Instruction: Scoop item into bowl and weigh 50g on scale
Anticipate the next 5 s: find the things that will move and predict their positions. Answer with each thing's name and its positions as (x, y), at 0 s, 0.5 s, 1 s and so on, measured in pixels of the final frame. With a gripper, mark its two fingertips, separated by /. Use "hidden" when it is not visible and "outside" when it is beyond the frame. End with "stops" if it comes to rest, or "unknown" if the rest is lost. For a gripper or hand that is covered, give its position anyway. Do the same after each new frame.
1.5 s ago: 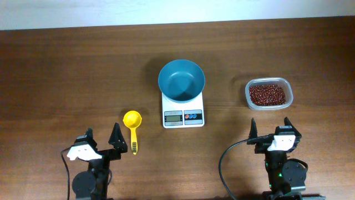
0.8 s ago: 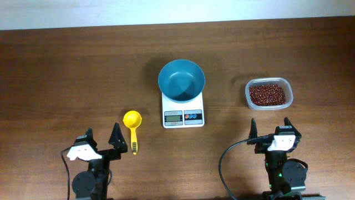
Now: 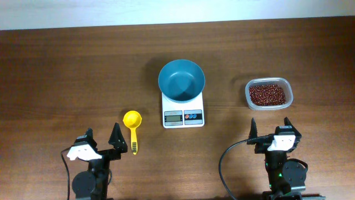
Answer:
robot's left gripper: (90, 128)/(116, 123) (90, 128)/(116, 123) (90, 128)/(116, 123) (90, 128)/(116, 123) (91, 128)/(118, 124) (86, 124)/(118, 124) (108, 112)/(137, 119) (115, 114)/(142, 122) (140, 108)/(164, 121) (184, 115)/(187, 117) (190, 118)/(190, 118)

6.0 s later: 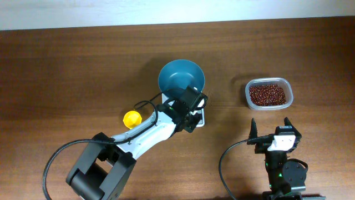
robot's left gripper: (193, 115)/(193, 115) (192, 115)/(192, 115) (192, 115)/(192, 115) (191, 115)/(191, 115) (193, 116)/(193, 116) (191, 114)/(191, 114) (191, 113)/(191, 113) (192, 115)/(192, 115) (189, 109)/(189, 109) (176, 111)/(176, 111) (172, 108)/(172, 108)

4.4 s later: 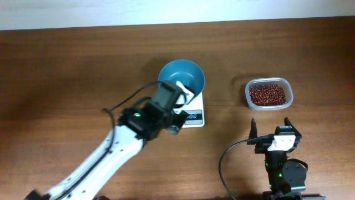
robot's left gripper: (181, 112)/(181, 112) (172, 108)/(172, 108) (177, 116)/(177, 116) (186, 118)/(186, 118) (187, 114)/(187, 114) (192, 117)/(192, 117) (192, 117)/(192, 117) (191, 116)/(191, 116) (192, 115)/(192, 115) (192, 115)/(192, 115) (190, 108)/(190, 108)

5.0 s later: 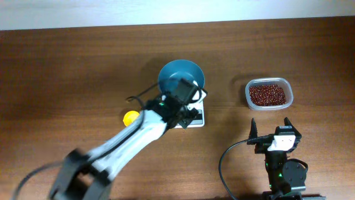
yellow measuring scoop: (133, 129) (133, 129) (133, 129) (133, 129) (133, 129) (133, 129) (133, 130) (139, 127) (148, 114) (158, 98) (156, 79)
robot's left gripper: (190, 108)/(190, 108) (145, 100)/(145, 100) (135, 110)/(135, 110) (115, 130)/(138, 127) (111, 141)/(141, 137) (123, 139)/(147, 140) (131, 132)/(148, 134) (138, 134)/(145, 135) (141, 135)/(145, 136) (158, 104)/(163, 105) (161, 88)/(165, 87)
robot's right gripper: (254, 119)/(285, 118) (254, 119)/(285, 118) (254, 119)/(285, 118) (254, 119)/(285, 118) (254, 119)/(285, 118) (254, 119)/(285, 118) (254, 119)/(285, 118) (254, 119)/(285, 118) (254, 119)/(285, 118) (233, 126)/(256, 115) (233, 128)/(239, 124)

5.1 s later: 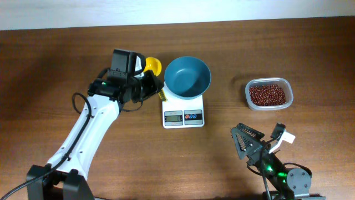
yellow measuring scoop: (155, 76) (163, 57) (163, 59) (164, 59) (164, 59) (164, 59) (192, 64) (268, 76) (275, 89) (276, 97) (269, 96)
clear container of red beans: (269, 94) (269, 94) (269, 94) (269, 94) (269, 94) (269, 94) (269, 94) (269, 94) (272, 94) (269, 94) (261, 94)
robot's left gripper: (162, 85)/(166, 83) (171, 65)/(174, 62) (173, 66)/(174, 62) (174, 67)/(175, 62) (174, 67)/(175, 62) (174, 67)/(175, 62) (172, 69)/(184, 52) (167, 59)/(185, 61) (163, 56)/(183, 59) stops
robot's right gripper: (231, 129)/(239, 124) (205, 101)/(223, 96) (175, 77)/(192, 70) (174, 73)/(186, 68) (175, 72)/(185, 68) (179, 70)/(179, 70) (204, 70)/(204, 70) (270, 83)/(270, 83) (284, 96)/(284, 96) (271, 96)/(271, 96) (263, 95)/(263, 95)

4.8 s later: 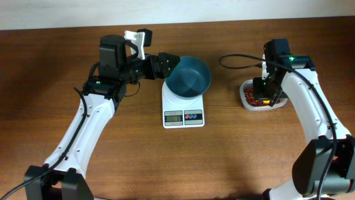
yellow measuring scoop: (270, 97) (268, 93) (265, 93) (262, 93) (259, 92) (253, 88) (241, 82) (227, 78) (218, 77) (210, 75) (205, 75)
clear container of red beans: (263, 94) (258, 93) (252, 93) (246, 93) (242, 93) stops
robot's left gripper: (163, 57)/(182, 59) (162, 58)/(182, 61) (162, 58)/(182, 60) (162, 58)/(182, 60) (162, 58)/(182, 60) (162, 58)/(182, 60) (149, 57)/(169, 59) (125, 59)/(145, 68) (152, 83)/(170, 105) (155, 95)/(172, 119) (154, 99)/(171, 122)
robot's right gripper: (265, 95)/(265, 95) (268, 94)/(268, 94) (272, 94)/(272, 94) (268, 94)/(268, 94) (270, 94)/(270, 94) (271, 90)/(271, 90) (268, 85)/(268, 85) (236, 69)/(236, 69) (232, 69)/(232, 69) (224, 72)/(224, 72) (218, 74)/(218, 74)

